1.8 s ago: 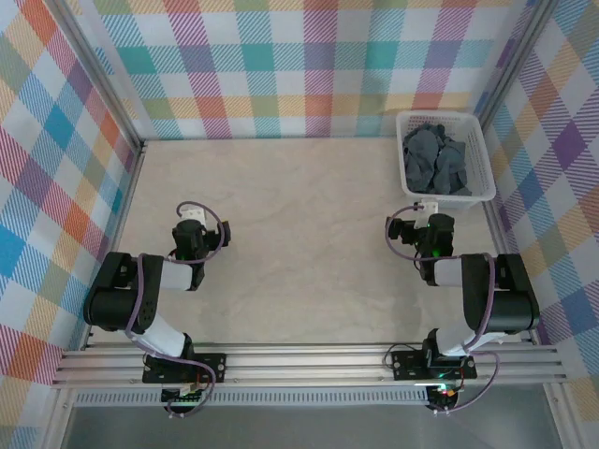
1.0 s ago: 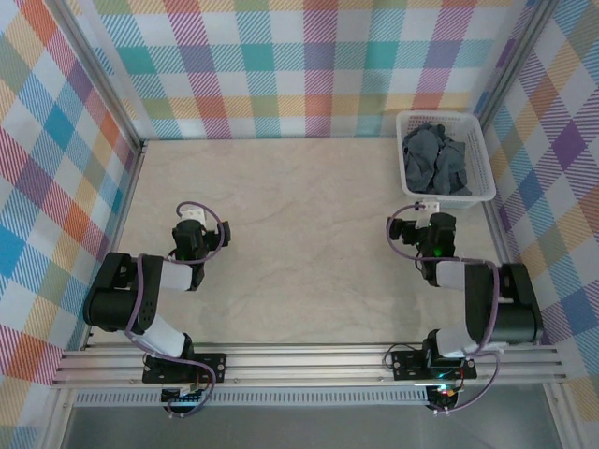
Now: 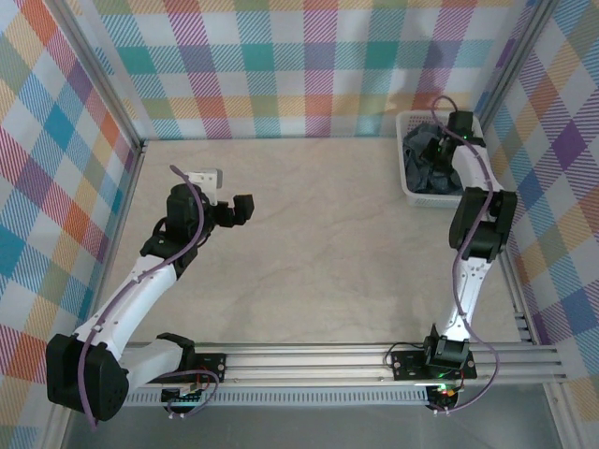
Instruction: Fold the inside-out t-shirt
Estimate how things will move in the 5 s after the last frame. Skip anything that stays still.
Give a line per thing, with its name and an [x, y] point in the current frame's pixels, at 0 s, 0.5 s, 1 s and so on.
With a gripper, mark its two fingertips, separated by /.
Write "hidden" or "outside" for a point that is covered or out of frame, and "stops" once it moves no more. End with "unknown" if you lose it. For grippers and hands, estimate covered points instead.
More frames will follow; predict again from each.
dark blue-grey t-shirt: [433, 162] [373, 67] [318, 159] [274, 232] [274, 232] [274, 232] [274, 232] [274, 232] [275, 231] [283, 227] [306, 218]
robot's left gripper: [214, 194]/[247, 196] [221, 177]/[253, 180] [226, 186]/[257, 188] [222, 223]/[252, 220] [231, 212]/[260, 217] [220, 215]/[252, 220] [214, 216]/[246, 222] [219, 222]/[251, 228] [214, 224]/[247, 229] [235, 230]/[263, 239] [275, 241]/[299, 251]
robot's right gripper: [427, 160]/[427, 160] [389, 56]/[390, 56] [339, 185]/[354, 191] [290, 254]/[304, 250] [297, 201]/[297, 201] [280, 263]/[293, 250] [283, 235]/[283, 235] [279, 254]/[292, 241] [290, 254]/[290, 254] [303, 199]/[304, 198] [316, 162]/[316, 162]

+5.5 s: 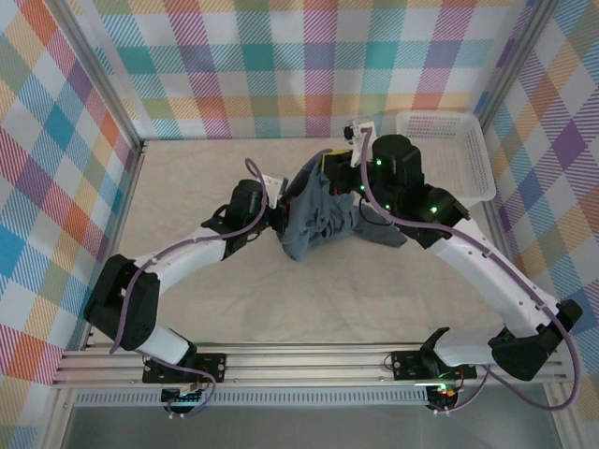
dark blue-grey t-shirt: [329, 210] [336, 220] [343, 231] [348, 240] [348, 241] [349, 242] [352, 243] [337, 179] [322, 136] [314, 167] [303, 220]
robot's left gripper: [289, 205]/[290, 205] [212, 81]/[213, 81] [253, 98]/[254, 98] [250, 181]/[267, 183] [277, 235]/[286, 233] [292, 231]/[300, 229] [298, 234]/[304, 235] [256, 175]/[256, 175] [100, 51]/[101, 51] [100, 39]/[101, 39] [196, 128]/[215, 123]
robot's right gripper: [325, 156]/[325, 156] [368, 128]/[369, 128] [393, 121]/[393, 121] [388, 195]/[388, 195] [386, 191]/[386, 191] [387, 189]/[387, 189] [387, 188]/[387, 188] [429, 136]/[429, 136] [532, 79]/[533, 79] [542, 53]/[542, 53] [380, 138]/[397, 141]

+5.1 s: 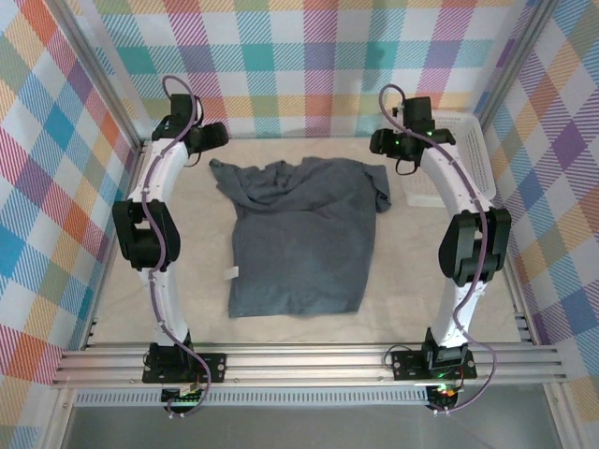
robot's left gripper: [198, 140]/[220, 134] [241, 149]/[268, 162] [265, 231]/[276, 267] [259, 236]/[270, 273] [257, 236]/[268, 273] [257, 237]/[268, 273] [257, 239]/[269, 275] [260, 239]/[272, 275] [261, 239]/[273, 275] [270, 243]/[282, 277] [299, 249]/[314, 271]
robot's right gripper: [376, 143]/[393, 146] [358, 226]/[376, 229] [345, 317]/[369, 306] [343, 302]/[359, 289] [346, 310]/[368, 293] [360, 301]/[368, 295] [352, 297]/[354, 296] [355, 310]/[369, 311] [350, 304]/[357, 307] [347, 283]/[347, 283] [340, 257]/[341, 257]

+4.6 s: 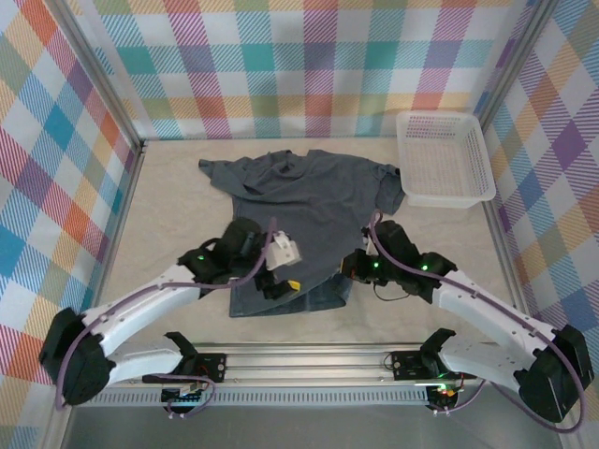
dark blue-grey t-shirt: [302, 224] [302, 223] [305, 218] [316, 208] [323, 203] [320, 198] [331, 198] [337, 204] [334, 209] [333, 220] [324, 238]
robot's left gripper: [287, 250]/[297, 284] [303, 247]/[309, 254] [310, 224]/[311, 224] [320, 200]/[320, 201] [331, 168]/[331, 169] [361, 141]/[362, 141] [361, 142]/[361, 142] [336, 133]/[337, 133] [329, 140]/[329, 141] [280, 104]/[280, 104] [247, 225]/[248, 225]
robot's right gripper: [342, 268]/[343, 268] [340, 255]/[344, 256] [309, 270]/[310, 269] [307, 210]/[308, 210] [310, 195]/[310, 195] [298, 201]/[298, 201] [294, 220]/[294, 220] [301, 221]/[315, 219] [309, 250]/[334, 243] [314, 263]/[314, 263] [335, 181]/[335, 181]

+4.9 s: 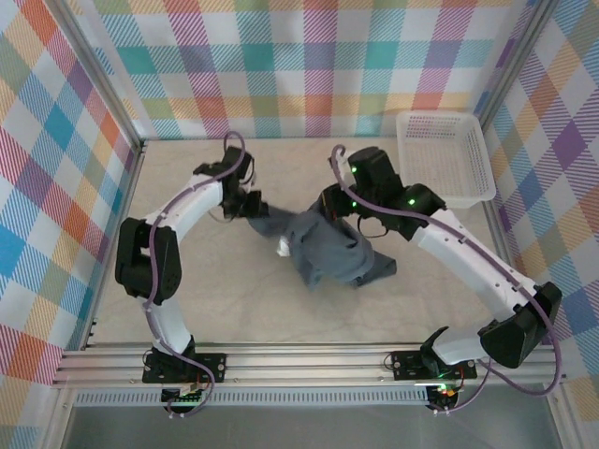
dark blue-grey t-shirt: [326, 241] [318, 223] [316, 235] [311, 250] [312, 260] [316, 256] [305, 232] [302, 236] [297, 237] stops
robot's left gripper: [253, 213]/[253, 213] [236, 203]/[259, 201] [280, 216]/[300, 218] [251, 207]/[252, 207] [284, 221]/[299, 221] [315, 229]/[315, 229] [302, 172]/[302, 172] [304, 198]/[304, 198] [266, 177]/[266, 177] [242, 201]/[255, 196] [272, 231]/[290, 220]
robot's right gripper: [328, 194]/[328, 194] [330, 171]/[331, 171] [320, 179]/[321, 179] [332, 265]/[332, 265] [320, 245]/[340, 241] [324, 253]/[324, 253] [333, 286]/[344, 280] [322, 230]/[342, 220] [303, 213]/[304, 213] [299, 209]/[299, 209] [297, 209]/[297, 209]

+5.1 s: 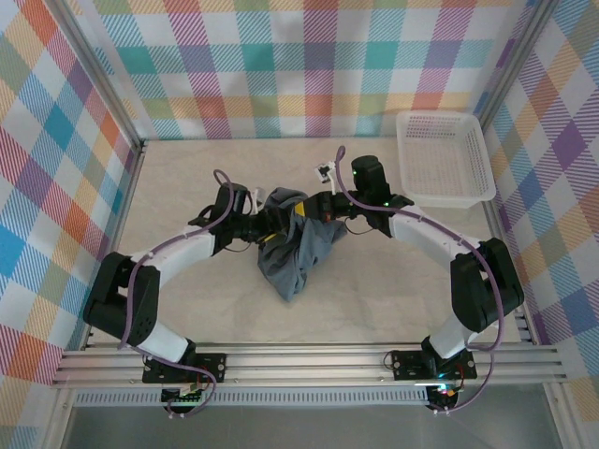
dark blue-grey t-shirt: [297, 241] [291, 227] [286, 227] [285, 224] [286, 229] [289, 239] [292, 227] [290, 234] [289, 248] stops
robot's left gripper: [279, 230]/[290, 222] [278, 172]/[278, 172] [279, 171]/[280, 170] [263, 154]/[263, 154] [246, 179]/[259, 173] [282, 204]/[299, 202] [277, 180]/[278, 180] [290, 197]/[290, 197] [279, 227]/[280, 227] [253, 222]/[263, 226] [272, 204]/[283, 219]
robot's right gripper: [297, 209]/[297, 209] [322, 225]/[332, 226] [306, 228]/[323, 217] [295, 217]/[295, 216] [309, 193]/[309, 193] [304, 192]/[304, 192] [328, 212]/[330, 213] [326, 212]/[341, 202] [287, 241]/[293, 233] [305, 216]/[305, 215] [301, 223]/[301, 223]

